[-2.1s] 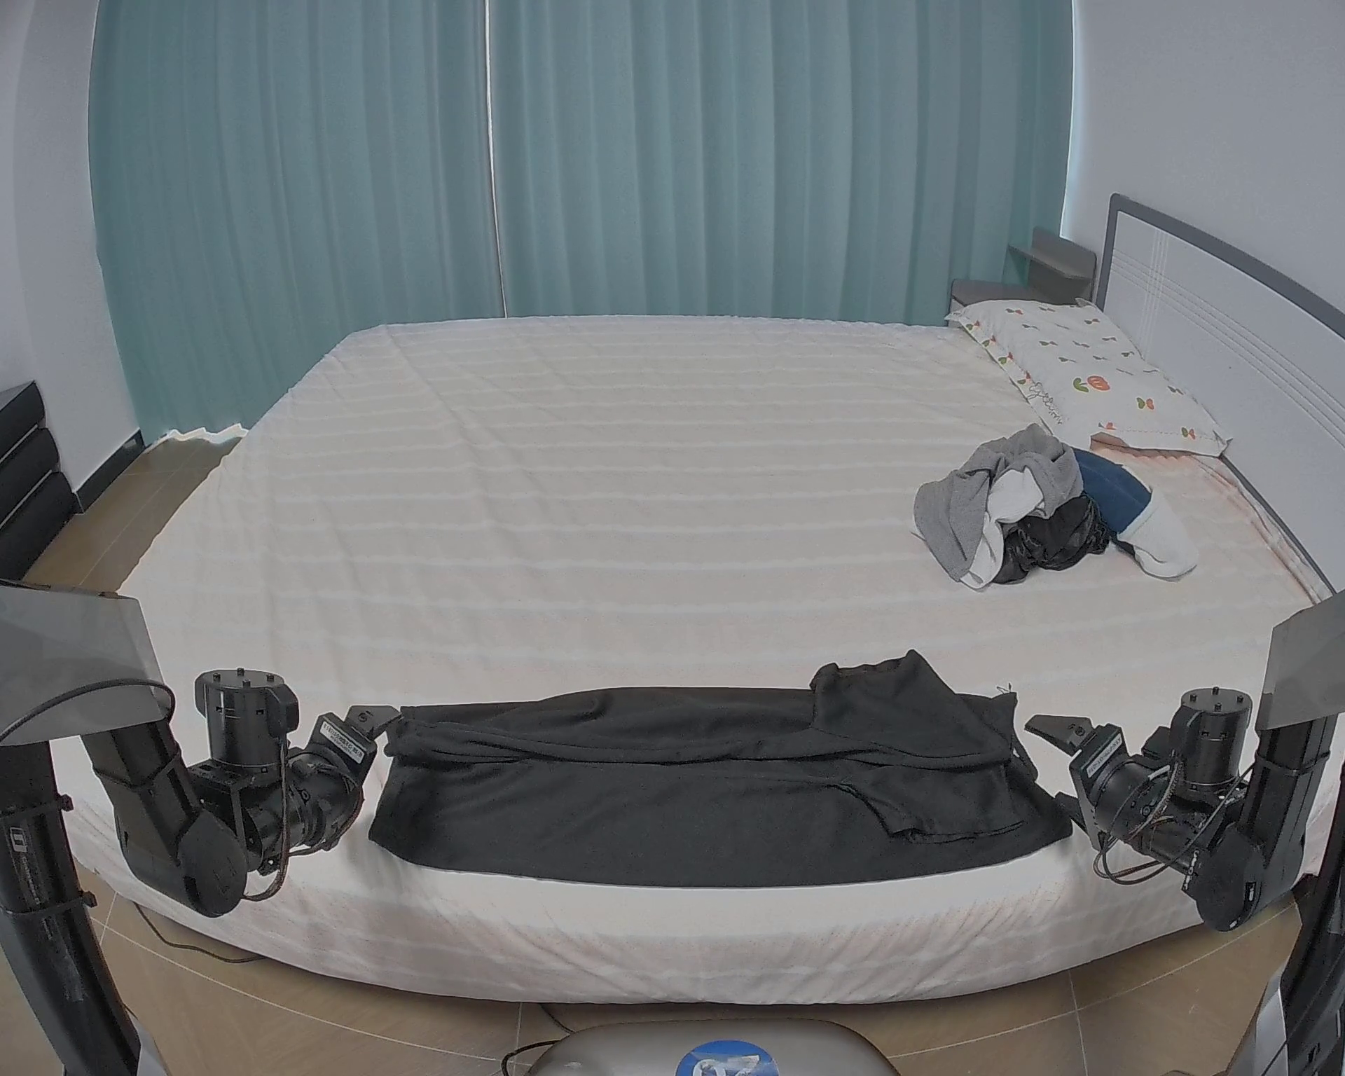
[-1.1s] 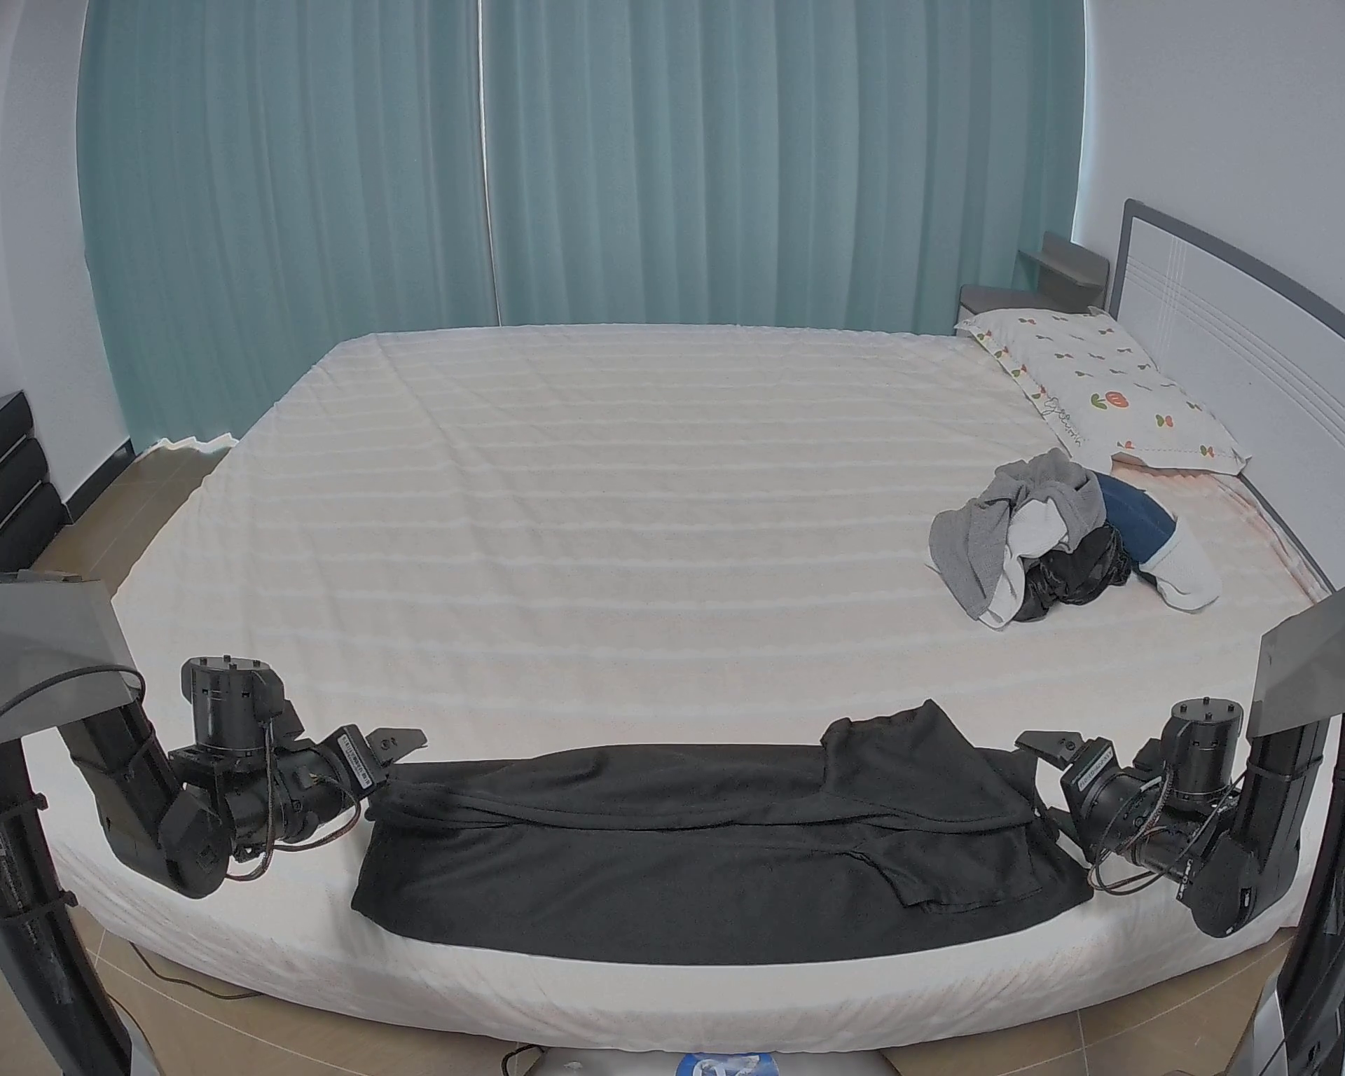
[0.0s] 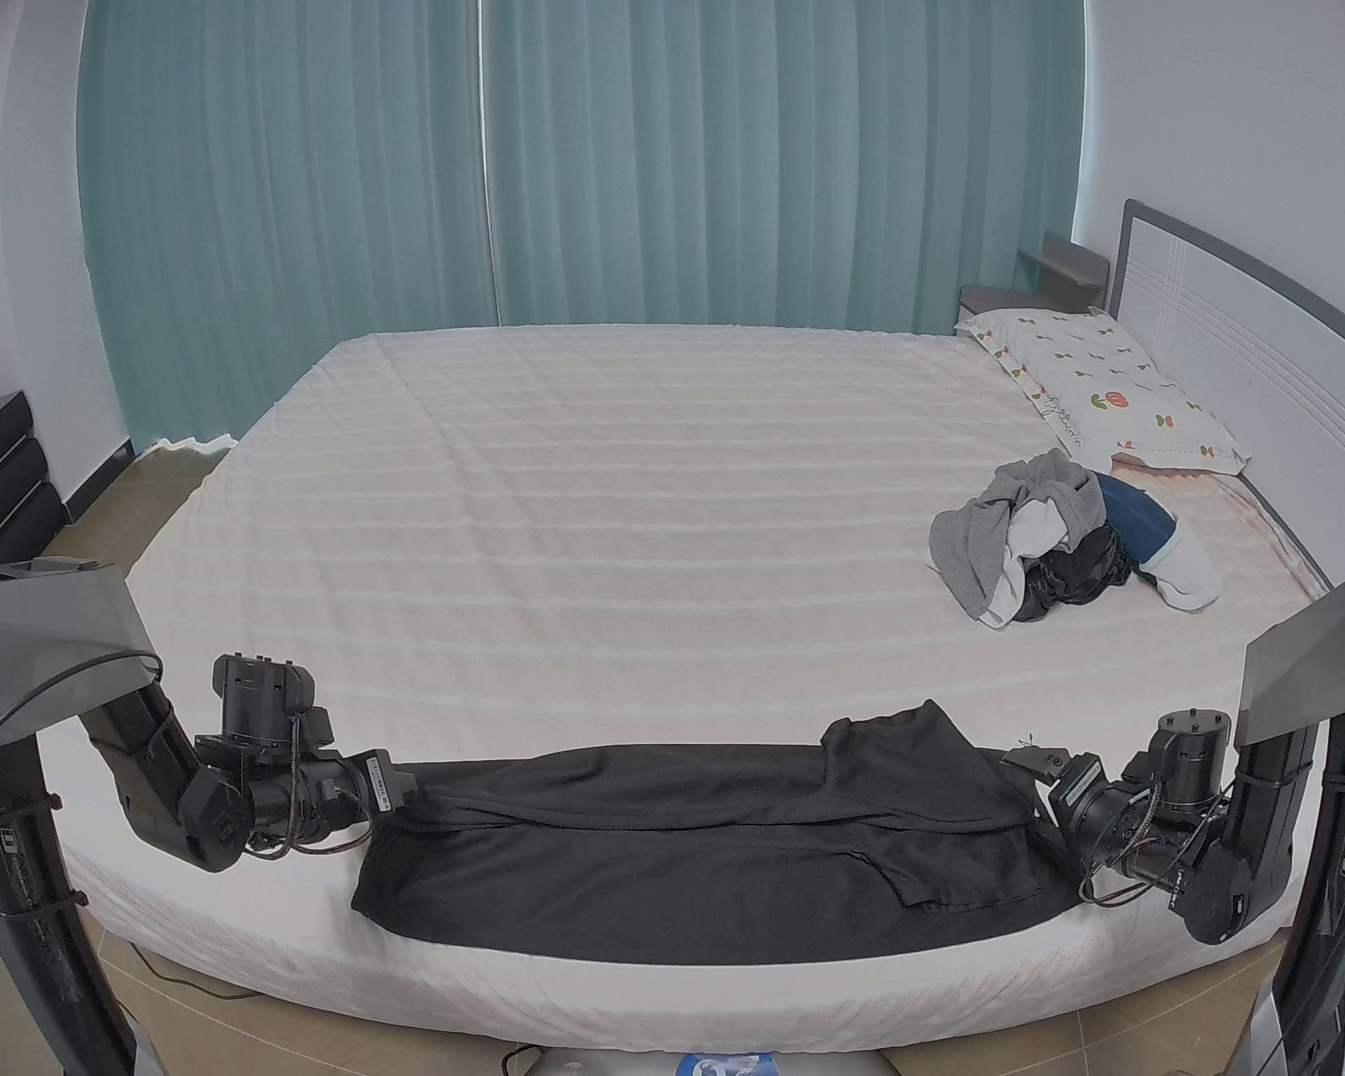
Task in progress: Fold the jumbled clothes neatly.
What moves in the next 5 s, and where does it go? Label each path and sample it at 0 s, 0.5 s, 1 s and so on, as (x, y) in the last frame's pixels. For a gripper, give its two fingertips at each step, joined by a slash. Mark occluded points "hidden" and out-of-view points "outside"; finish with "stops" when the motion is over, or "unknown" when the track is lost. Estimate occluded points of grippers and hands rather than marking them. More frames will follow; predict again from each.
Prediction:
robot's left gripper: (391, 785)/(406, 781) (385, 744)/(389, 742) (386, 709)/(390, 706) (385, 710)/(388, 707) (385, 712)/(388, 709) (385, 711)/(388, 709) (384, 710)/(387, 707) (362, 600)/(364, 596) (379, 700)/(382, 697) (380, 781)/(384, 780) (370, 799)/(374, 798)
robot's right gripper: (1012, 750)/(1042, 819) (1014, 733)/(1044, 804) (970, 728)/(1010, 797) (934, 717)/(984, 785) (949, 766)/(1003, 832) (952, 755)/(1005, 819) (989, 770)/(992, 774) (1001, 630)/(1004, 634) (1012, 698)/(1014, 701) (1003, 782)/(1006, 785) (1019, 788)/(1022, 791)

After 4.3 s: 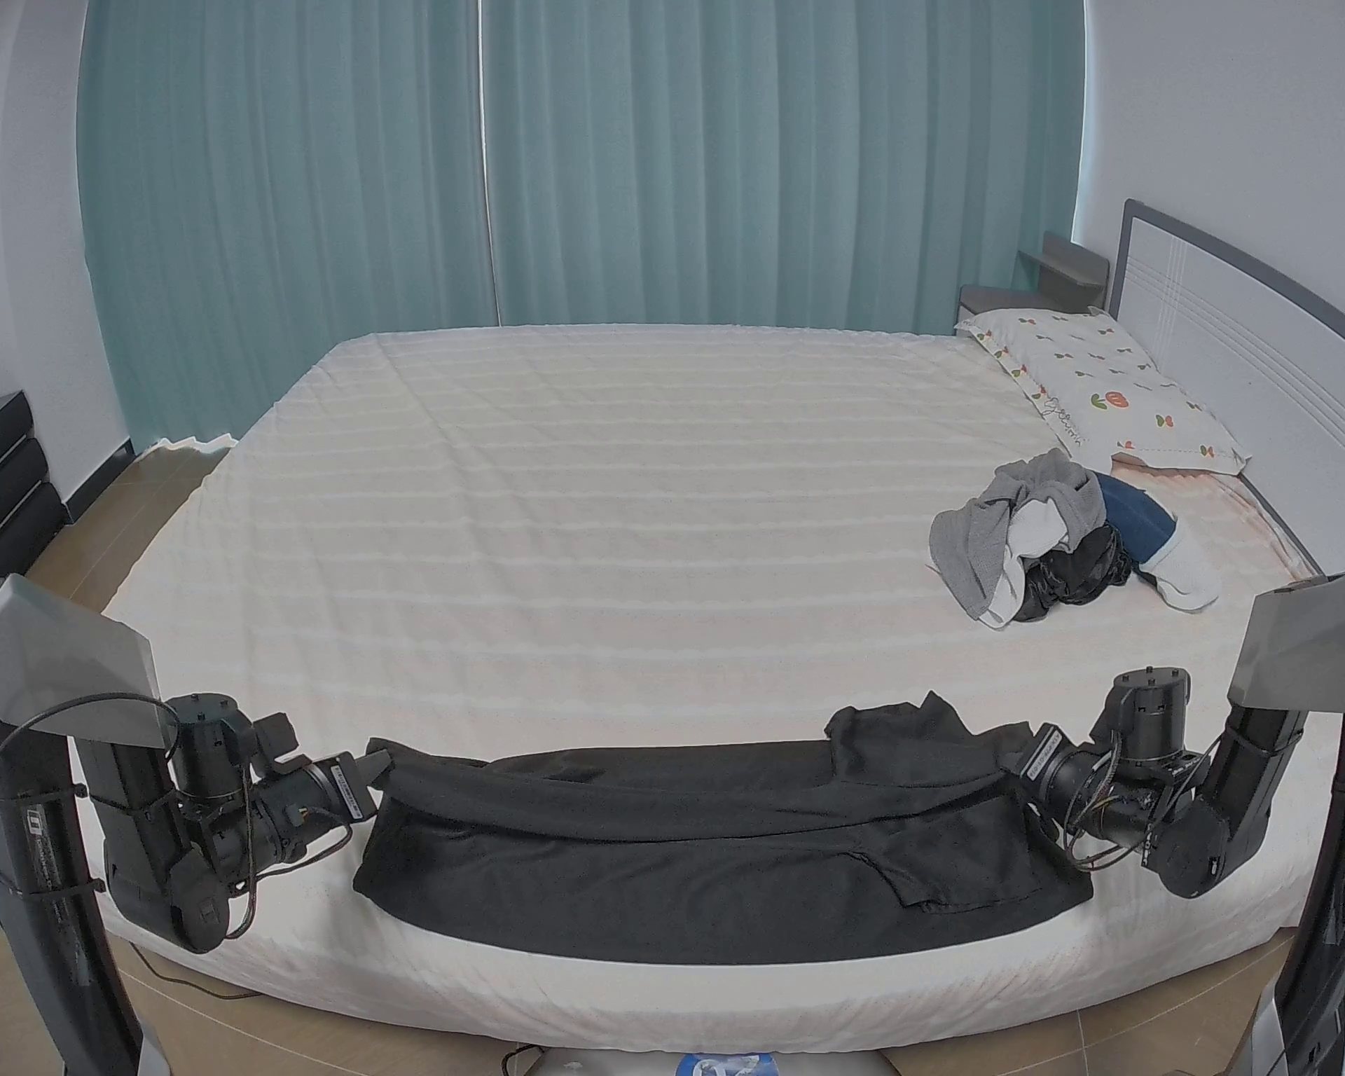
robot's left gripper: (380, 757)/(384, 756) (371, 792)/(375, 791) (370, 818)/(379, 818) (323, 801)/(395, 793) (368, 773)/(426, 724) (398, 761)/(457, 716) (399, 722)/(403, 719) (386, 724)/(388, 721) (387, 730)/(390, 726) (384, 729)/(387, 726) (366, 753)/(405, 705)
robot's right gripper: (1008, 756)/(1011, 759) (1011, 791)/(1014, 794) (1022, 794)/(1026, 798) (1019, 728)/(1067, 784) (1006, 682)/(1048, 740) (993, 689)/(1030, 748) (1000, 686)/(1036, 746) (1001, 686)/(1036, 745) (1000, 696)/(1028, 743) (1029, 706)/(1031, 709) (1021, 682)/(1049, 737)

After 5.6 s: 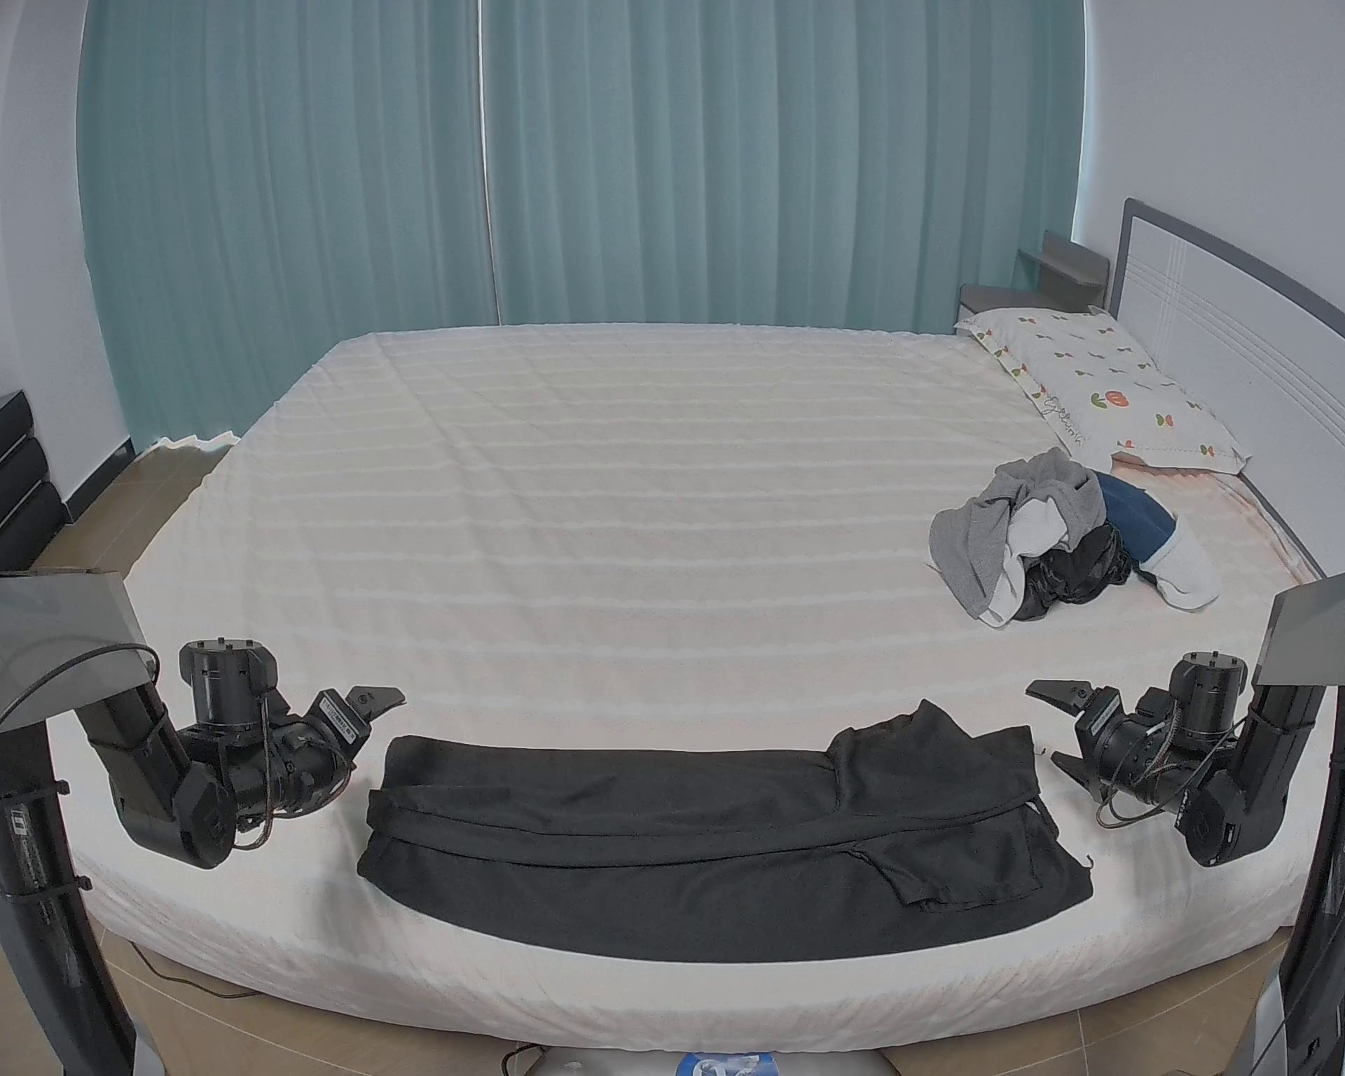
black shirt: (723, 847) (723, 815) (723, 811) (723, 811) (723, 811) (718, 804) (713, 798) (710, 794) (710, 783) (710, 769) (709, 764)
robot's left gripper: (353, 764)/(401, 700) (350, 758)/(407, 704) (374, 758)/(451, 737) (393, 751)/(416, 747) (392, 725)/(396, 724) (393, 670)/(397, 668) (396, 632)/(400, 629) (401, 621)/(404, 618) (403, 612)/(407, 609) (400, 579)/(403, 575) (395, 580)/(397, 577)
robot's right gripper: (1035, 682)/(1057, 749) (1028, 691)/(1051, 757) (1024, 694)/(1048, 760) (1027, 689)/(1050, 755) (988, 726)/(1026, 793) (965, 714)/(1012, 780) (980, 708)/(1026, 774) (974, 712)/(1013, 764) (1011, 676)/(1013, 680) (1012, 633)/(1013, 637) (1007, 626)/(1009, 629)

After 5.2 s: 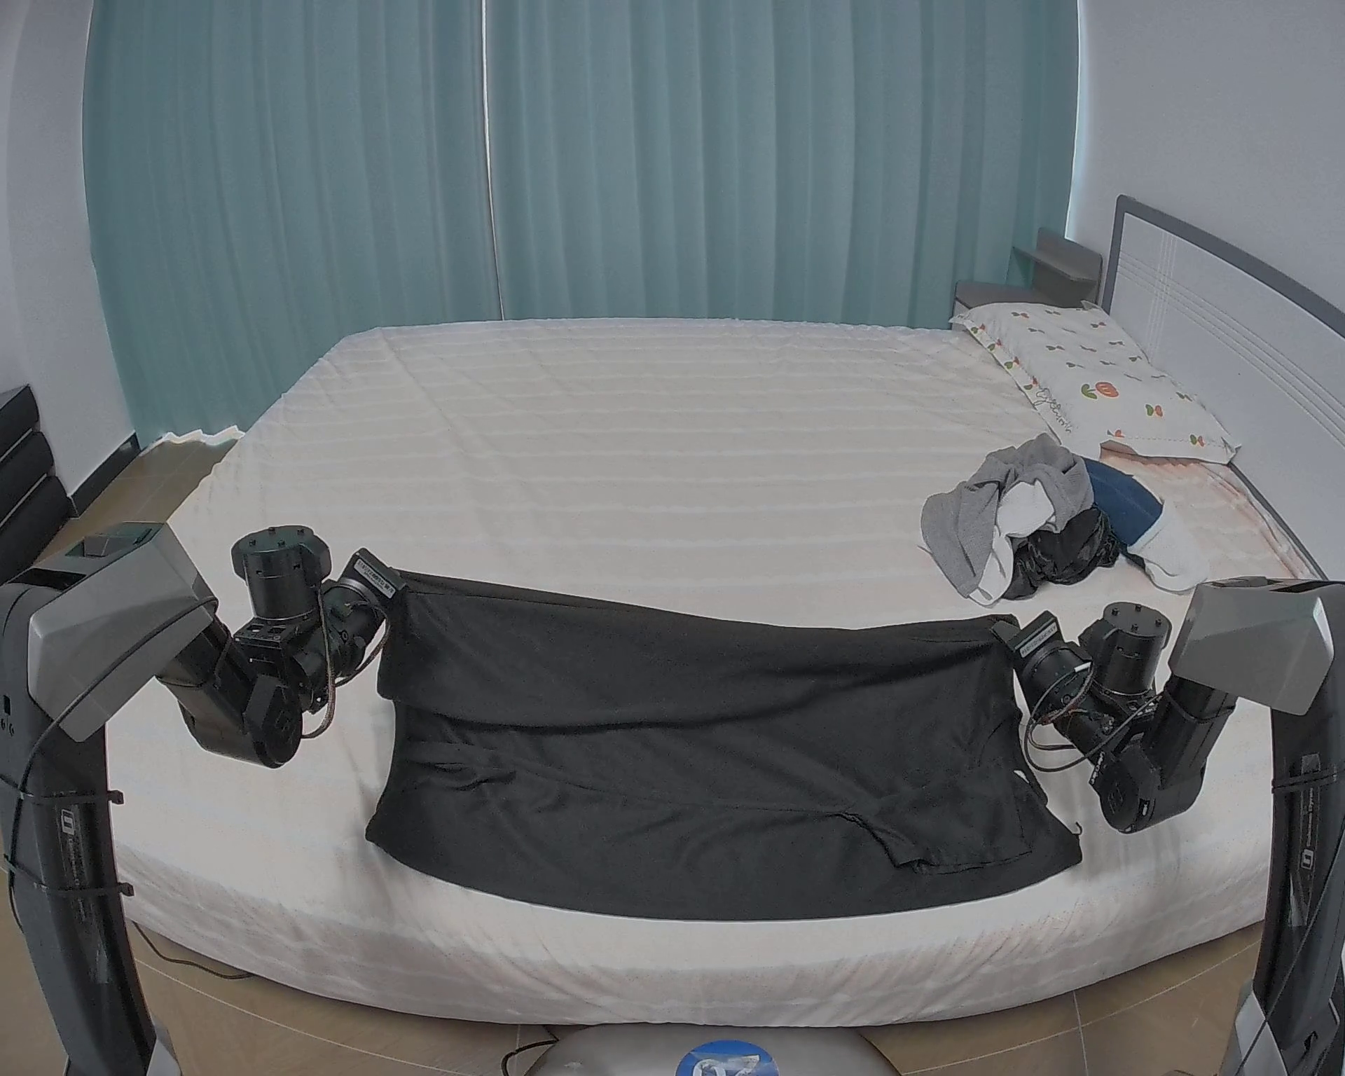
black shirt: (708, 761) (713, 774) (718, 795) (721, 809) (721, 811) stops
robot's left gripper: (392, 578)/(395, 574) (399, 603)/(402, 599) (393, 669)/(396, 666) (375, 735)/(379, 734) (373, 760)/(377, 759) (335, 768)/(399, 731) (353, 802)/(416, 762) (377, 813)/(425, 795) (360, 833)/(364, 831) (325, 844)/(376, 819) (317, 774)/(379, 734)
robot's right gripper: (1003, 619)/(1005, 623) (998, 633)/(1000, 636) (1007, 706)/(1009, 709) (1009, 769)/(1012, 771) (1010, 784)/(1012, 787) (1005, 737)/(1045, 790) (1024, 754)/(1058, 813) (1027, 757)/(1059, 817) (1025, 766)/(1057, 825) stops

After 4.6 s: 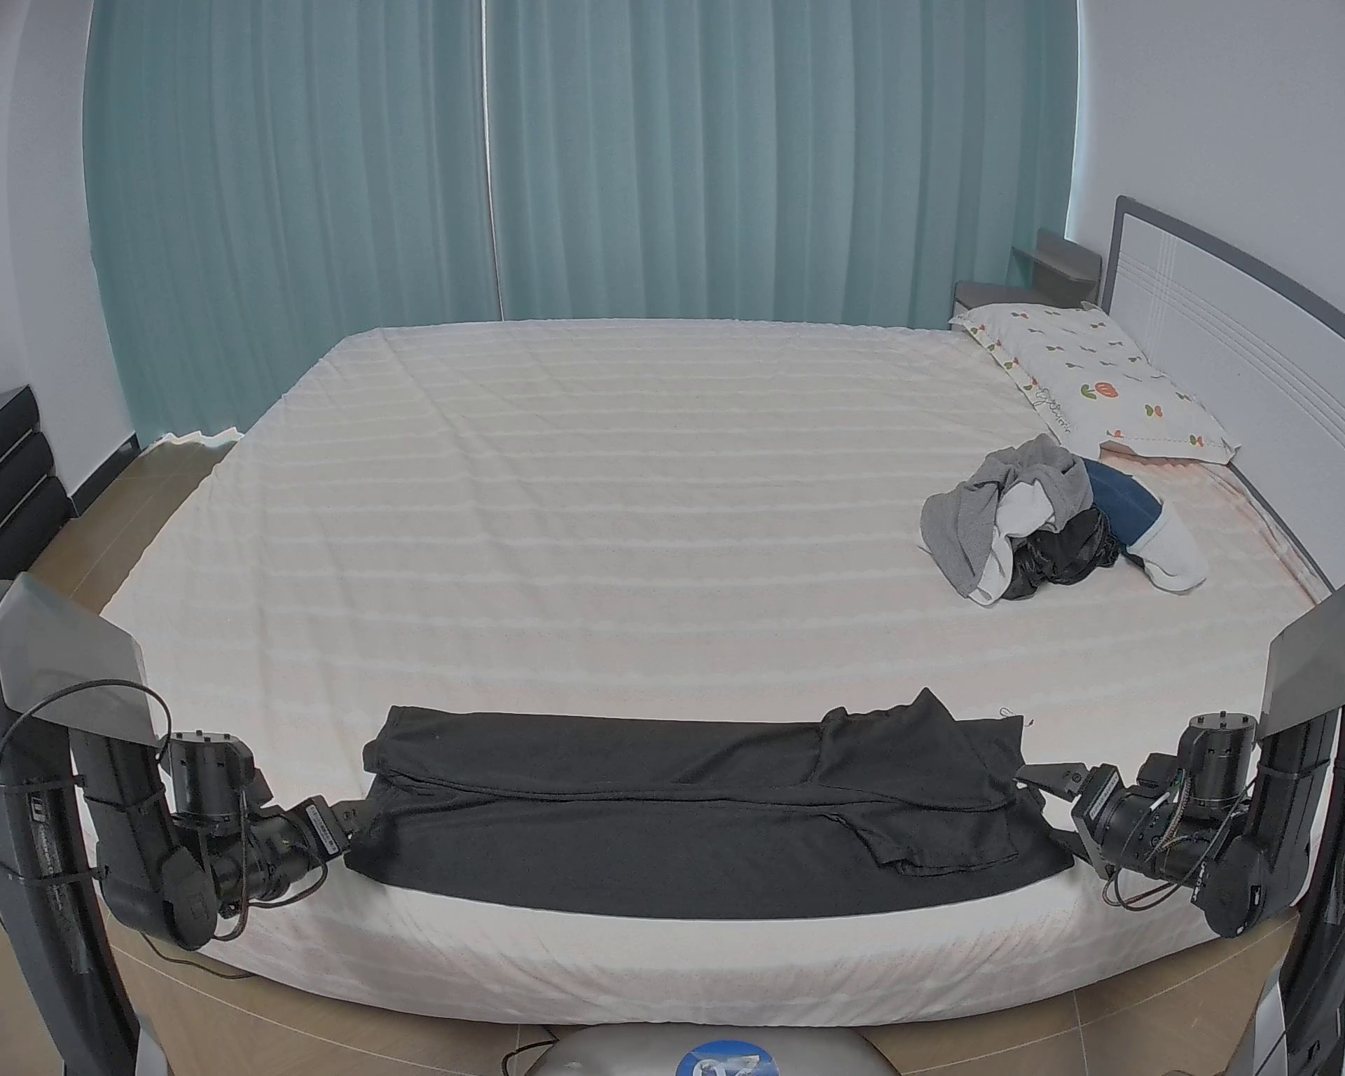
black shirt: (710, 813) (710, 813) (710, 813) (710, 813) (710, 813) (710, 811) (708, 809) (708, 809) (708, 782) (706, 780) (673, 783)
robot's left gripper: (313, 837)/(375, 802) (326, 762)/(390, 724) (361, 757)/(443, 743) (374, 780)/(455, 768) (409, 775)/(416, 773) (403, 755)/(411, 754) (401, 738)/(408, 735) (404, 737)/(411, 734) (415, 719)/(422, 716) (429, 703)/(437, 700) (451, 699)/(460, 696)
robot's right gripper: (1025, 766)/(1056, 825) (1019, 773)/(1050, 832) (1010, 795)/(1043, 853) (1006, 804)/(1039, 861) (1005, 805)/(1039, 863) (1013, 796)/(1045, 855) (1035, 775)/(1063, 837) (1042, 764)/(1069, 827) (1042, 764)/(1069, 826) (1053, 749)/(1074, 816) (1053, 755)/(1073, 822)

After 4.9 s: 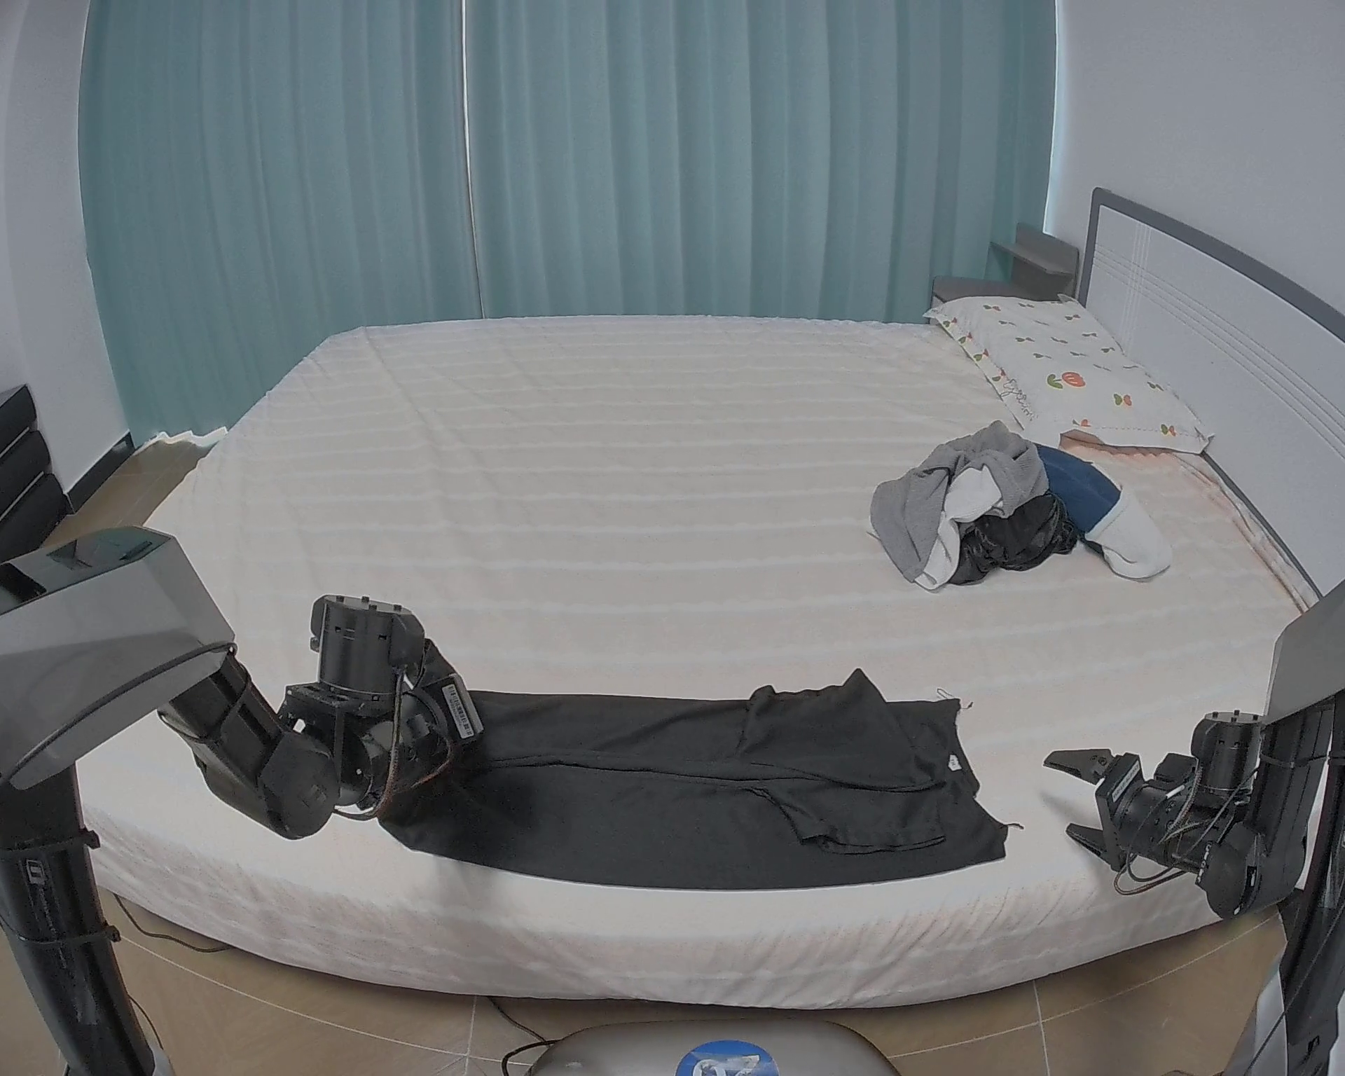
black shirt: (681, 782) (641, 787) (607, 793) (580, 799) (564, 803) (565, 804) (577, 805) (655, 807) (744, 809) (784, 811) (786, 812)
robot's left gripper: (442, 706)/(451, 702) (516, 688)/(526, 685) (620, 685)/(631, 682) (636, 704)/(652, 699) (578, 727)/(682, 686) (470, 795)/(551, 734) (416, 794)/(476, 721) (393, 800)/(447, 726) (390, 810)/(443, 736) stops
robot's right gripper: (1054, 753)/(1074, 821) (1048, 762)/(1070, 828) (1043, 769)/(1067, 832) (1039, 773)/(1064, 835) (1039, 773)/(1065, 836) (1039, 774)/(1064, 836) (1035, 770)/(1062, 830) (959, 779)/(1010, 829) (847, 803)/(929, 830) (835, 781)/(932, 792) (840, 760)/(941, 771)

